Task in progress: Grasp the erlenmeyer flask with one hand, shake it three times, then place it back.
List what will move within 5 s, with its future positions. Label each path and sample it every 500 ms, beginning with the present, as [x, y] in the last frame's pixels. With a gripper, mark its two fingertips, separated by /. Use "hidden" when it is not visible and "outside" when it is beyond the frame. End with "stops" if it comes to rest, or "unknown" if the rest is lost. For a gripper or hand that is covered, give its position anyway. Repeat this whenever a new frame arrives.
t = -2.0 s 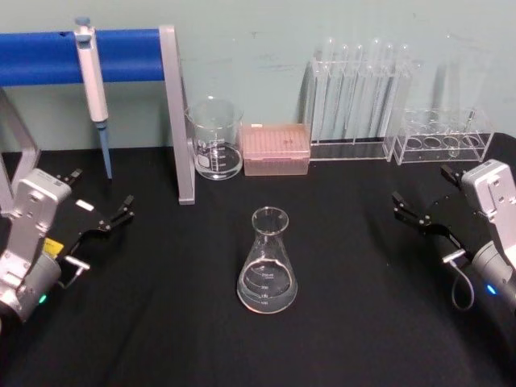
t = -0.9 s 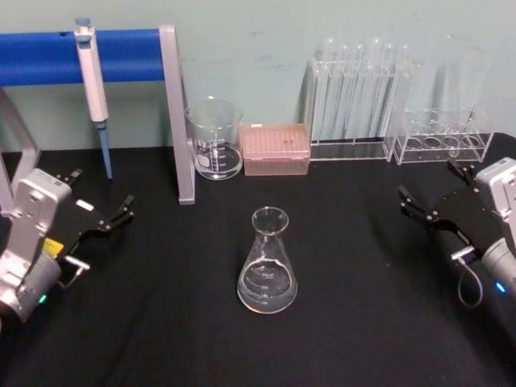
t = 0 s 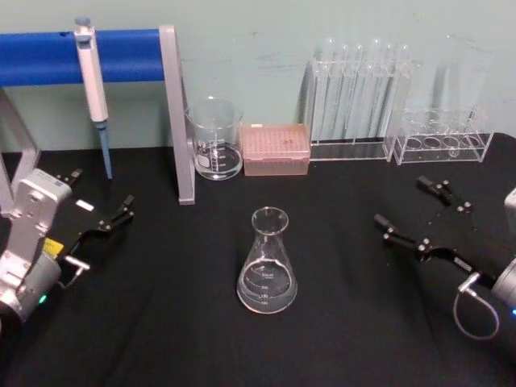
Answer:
robot's right gripper: [381, 220]/[422, 184] [345, 238]/[378, 195] [311, 252]/[338, 205] [291, 251]/[315, 204] [272, 247]/[294, 201] [261, 249]/[281, 203] [253, 251]/[272, 205] stops

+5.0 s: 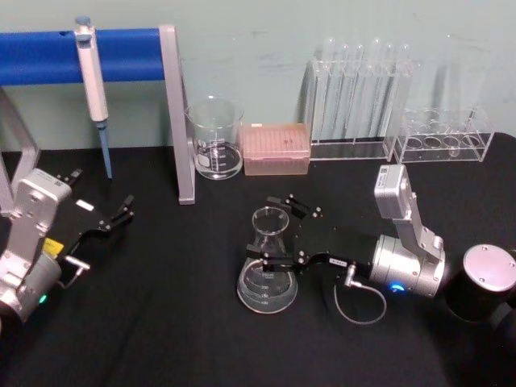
glass erlenmeyer flask: [268, 263] [268, 261] [270, 257] [271, 253] [279, 231] [298, 193] [317, 154] [309, 154] [272, 178] [276, 186] [315, 176]
robot's right gripper: [251, 248]/[271, 203] [253, 241]/[267, 209] [256, 235]/[265, 214] [256, 235]/[265, 214] [263, 209]/[274, 189] [279, 158]/[293, 139] [304, 118]/[320, 100] [297, 121]/[314, 104] [255, 148]/[269, 128] [214, 176]/[226, 152] [244, 163]/[258, 141]

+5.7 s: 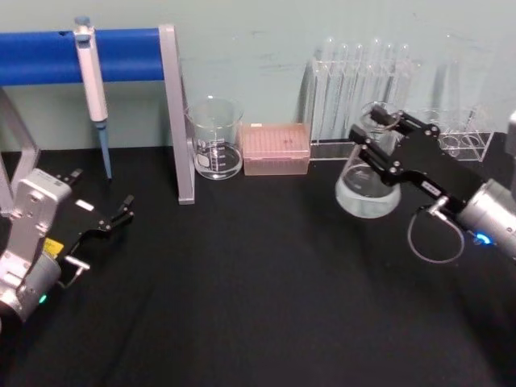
glass erlenmeyer flask: [370, 163] [329, 178] [287, 192] [256, 208] [267, 204] [320, 185] [348, 177] [327, 186] [302, 197] [293, 202] [290, 205]
robot's right gripper: [357, 130]/[376, 113] [350, 133]/[368, 117] [277, 157]/[292, 137] [229, 183]/[242, 161] [239, 180]/[252, 158] [306, 151]/[322, 133] [345, 140]/[362, 123] [311, 153]/[327, 135] [282, 167]/[297, 149] [276, 171]/[290, 152] [273, 173]/[287, 155]

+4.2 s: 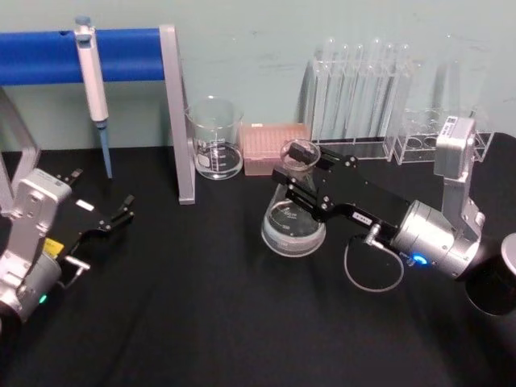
glass erlenmeyer flask: [295, 201] [291, 203] [290, 207] [287, 214] [283, 223] [279, 233] [276, 241] [275, 244] [274, 246] stops
robot's right gripper: [279, 170]/[293, 151] [275, 172]/[289, 153] [273, 175]/[287, 156] [272, 183]/[285, 165] [267, 196]/[280, 178] [263, 207]/[275, 189] [262, 212]/[274, 195] [263, 215]/[274, 198] [261, 218]/[273, 201] stops

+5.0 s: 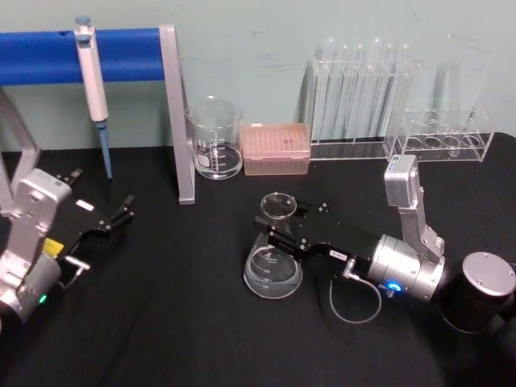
robot's right gripper: [260, 220]/[272, 203] [257, 225]/[275, 199] [255, 231]/[279, 195] [255, 231]/[279, 195] [258, 232]/[282, 196] [283, 242]/[308, 206] [326, 226]/[356, 196] [343, 198]/[377, 175] [333, 190]/[367, 170] [328, 190]/[362, 169] [329, 190]/[363, 170]

